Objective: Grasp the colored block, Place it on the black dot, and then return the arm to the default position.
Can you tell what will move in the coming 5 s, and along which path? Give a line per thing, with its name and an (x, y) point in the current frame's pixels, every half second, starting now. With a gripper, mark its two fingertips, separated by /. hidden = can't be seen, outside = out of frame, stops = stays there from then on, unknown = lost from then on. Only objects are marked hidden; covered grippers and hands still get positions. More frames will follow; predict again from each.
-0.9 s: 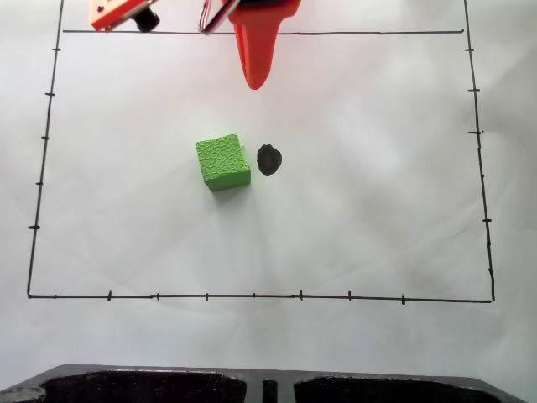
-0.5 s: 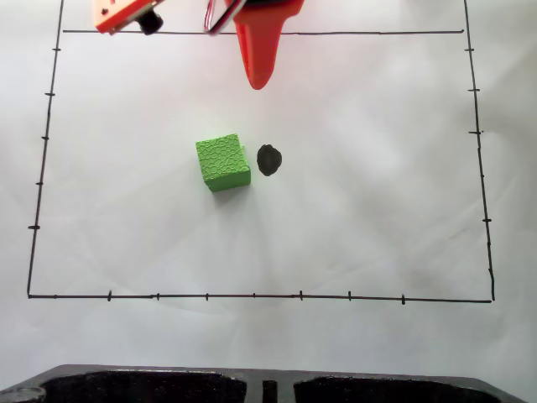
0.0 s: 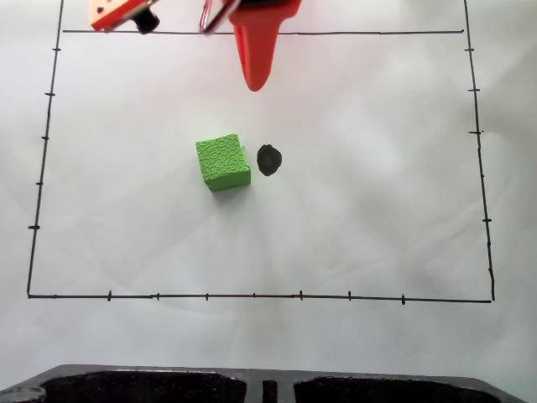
green textured block: (223, 162) (223, 162) (223, 162) (223, 162) (223, 162) (223, 162) (225, 156) (227, 150) (229, 145) (260, 153) (271, 153)
orange robot gripper: (255, 90)/(252, 85) (258, 77)/(254, 74) (243, 122)/(236, 94) (227, 167)/(218, 114) (227, 191)/(215, 128) (230, 207)/(216, 138) (225, 192)/(216, 138) (219, 178)/(216, 138) (214, 170)/(216, 135) (246, 182)/(248, 145) (262, 183)/(260, 146)

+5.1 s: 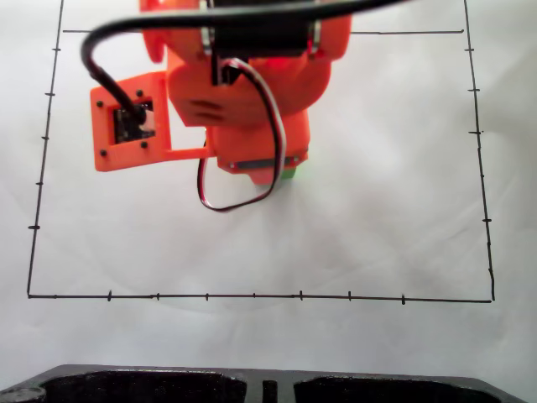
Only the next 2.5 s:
orange robot gripper: (263, 183)/(261, 146) (268, 201)/(260, 139) (276, 166)/(259, 94) (260, 43)/(242, 11) (256, 60)/(245, 40) (253, 76)/(249, 69)

